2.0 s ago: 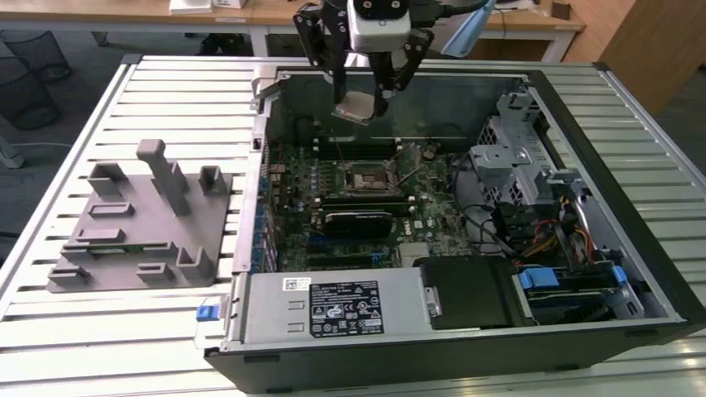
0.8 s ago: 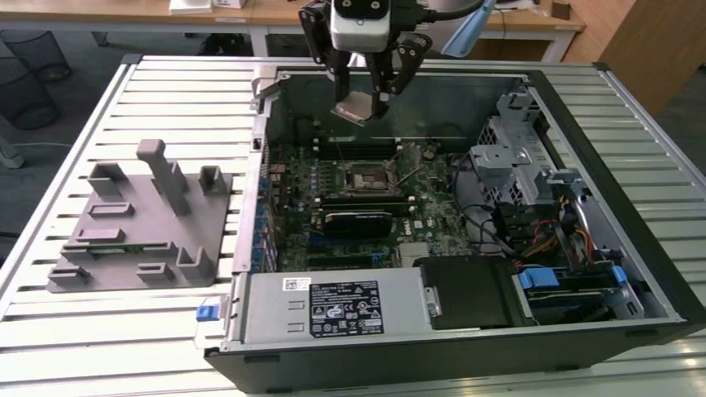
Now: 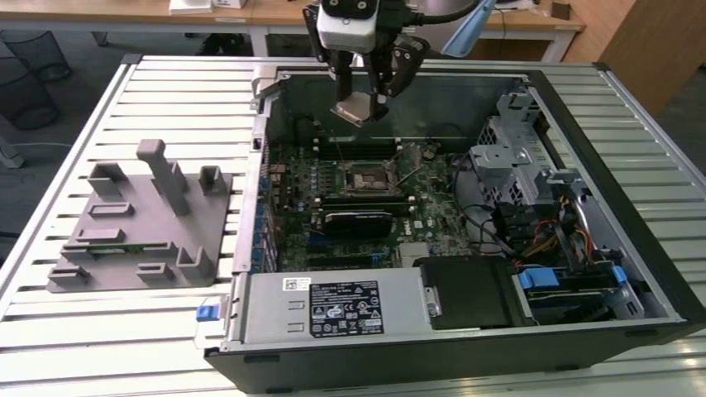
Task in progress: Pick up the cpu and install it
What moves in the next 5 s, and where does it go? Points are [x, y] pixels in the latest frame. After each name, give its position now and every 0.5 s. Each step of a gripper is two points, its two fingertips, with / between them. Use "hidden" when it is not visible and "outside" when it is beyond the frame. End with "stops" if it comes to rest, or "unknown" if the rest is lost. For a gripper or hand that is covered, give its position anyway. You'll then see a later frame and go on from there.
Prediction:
gripper: [375, 123]/[346, 108] [374, 125]/[348, 109] [373, 128]/[349, 110] [372, 130]/[350, 111] [370, 132]/[351, 112] [369, 133]/[352, 113] [368, 135]/[353, 114] [366, 137]/[354, 116] stops

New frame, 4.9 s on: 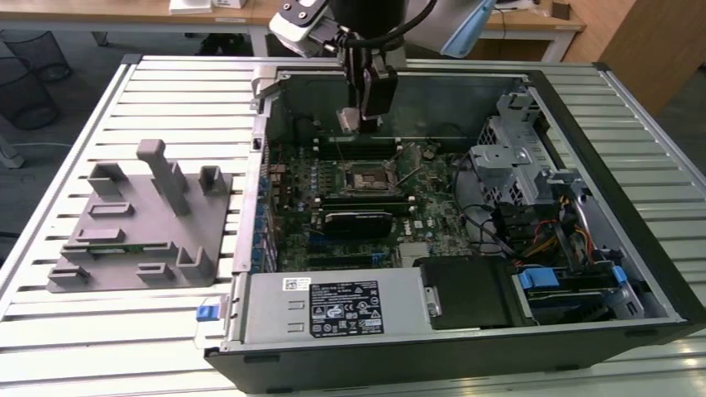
silver square CPU: [360, 117] [364, 119] [369, 122] [373, 125] [375, 128] [376, 131] [375, 133] [375, 135] [376, 138] stops
gripper: [367, 139]/[357, 117] [373, 139]/[364, 118] [373, 143]/[366, 121] [378, 145]/[370, 124] [382, 147]/[375, 126] [381, 151]/[376, 130] [380, 151]/[374, 130] [379, 153]/[374, 133] [379, 154]/[374, 134] stops

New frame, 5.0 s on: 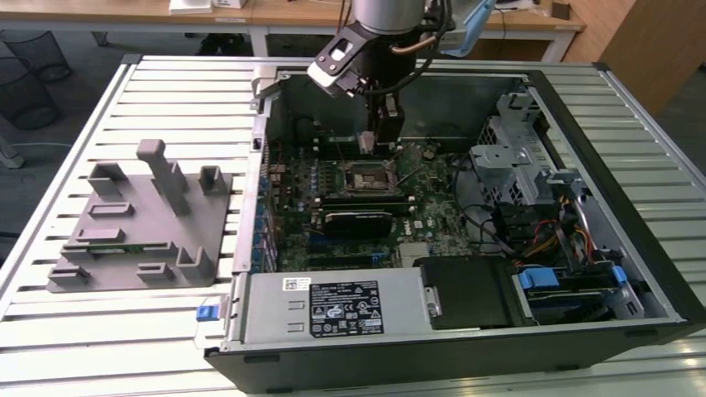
silver square CPU: [376, 142] [376, 142] [376, 143] [376, 144] [376, 148] [375, 151] [375, 154] [375, 157] [375, 159] stops
gripper: [379, 159]/[374, 139] [379, 159]/[374, 139] [379, 159]/[374, 139] [379, 161]/[374, 141] [380, 163]/[375, 144] [380, 168]/[375, 148] [379, 171]/[375, 151] [379, 174]/[374, 155] [378, 176]/[374, 157] [378, 177]/[374, 158] [377, 182]/[373, 162]

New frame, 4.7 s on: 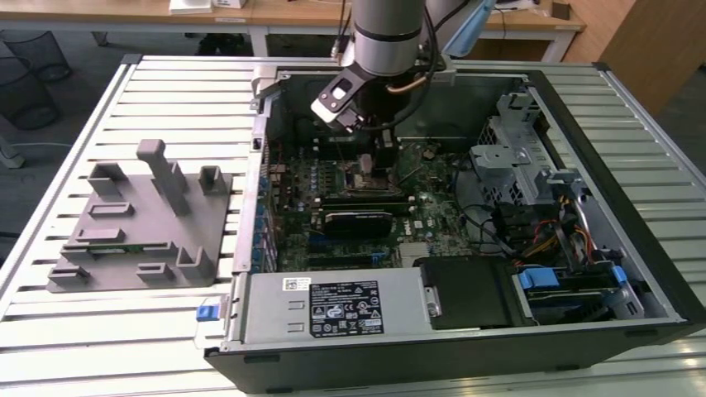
gripper: [378, 180]/[373, 161] [376, 183]/[372, 163] [375, 185]/[371, 166] [374, 188]/[370, 169] [374, 189]/[370, 170] stops

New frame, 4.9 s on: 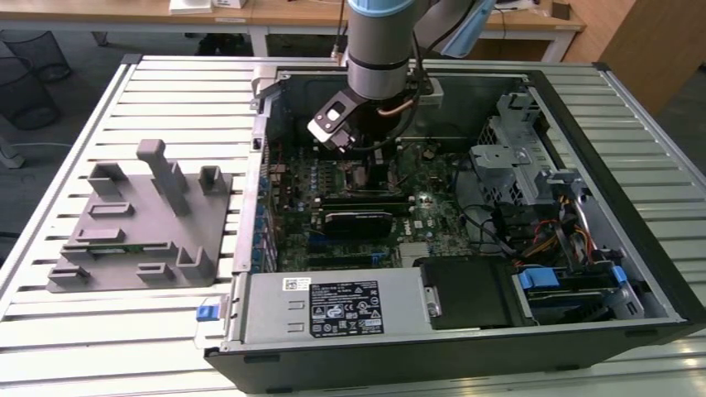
gripper: [371, 193]/[368, 174] [371, 194]/[367, 172] [371, 194]/[367, 172] [372, 192]/[368, 170] [372, 192]/[368, 170] [371, 192]/[368, 170] [372, 189]/[368, 167] [372, 187]/[368, 168] [371, 181]/[369, 172] [370, 175]/[370, 175] [370, 174]/[370, 174]

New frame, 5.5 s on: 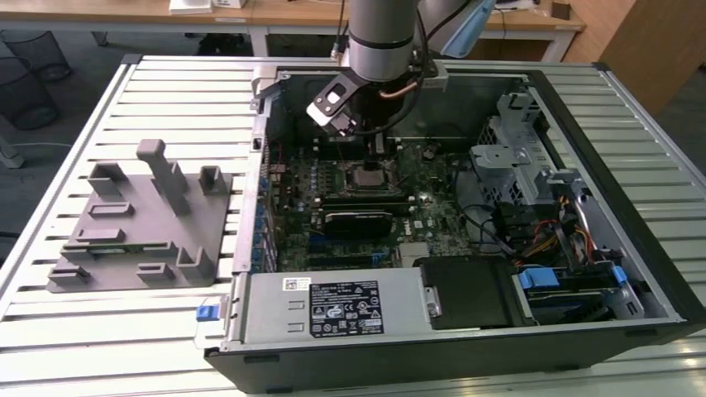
gripper: [370, 173]/[370, 173] [370, 173]/[370, 172] [371, 172]/[370, 172] [371, 172]/[371, 171] [371, 171]/[371, 171] [371, 170]/[371, 170] [371, 169]/[371, 168] [372, 161]/[372, 161] [373, 152]/[373, 152] stops

